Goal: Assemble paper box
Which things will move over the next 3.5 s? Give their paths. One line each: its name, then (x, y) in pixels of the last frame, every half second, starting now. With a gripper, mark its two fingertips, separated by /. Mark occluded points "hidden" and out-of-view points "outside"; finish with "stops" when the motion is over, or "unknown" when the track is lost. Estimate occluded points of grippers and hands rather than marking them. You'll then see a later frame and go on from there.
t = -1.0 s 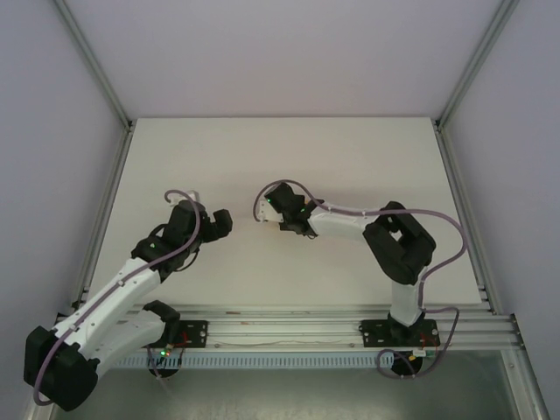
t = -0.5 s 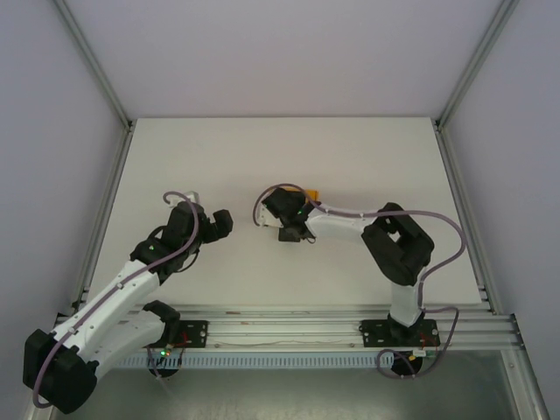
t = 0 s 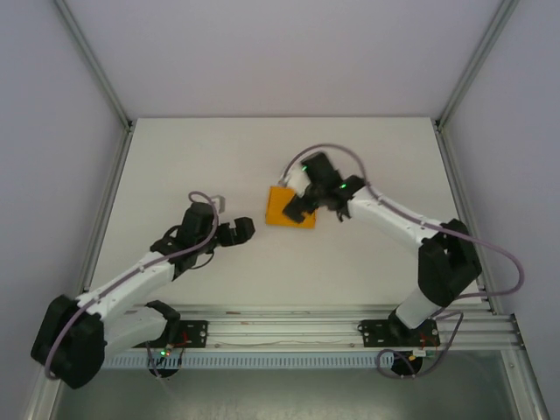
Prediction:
robot's left gripper: (229, 227)/(254, 225) (275, 228)/(295, 232) (285, 221)/(304, 226) (285, 220)/(305, 224) (276, 226)/(298, 233) (199, 187)/(229, 181) (150, 205)/(179, 194) (160, 196)/(190, 190)
robot's right gripper: (287, 210)/(298, 180) (287, 183)/(298, 174) (280, 189)/(285, 184) (280, 191)/(283, 185) (281, 179)/(297, 166) (330, 155)/(358, 146) (381, 202)/(413, 205) (379, 190)/(409, 192)

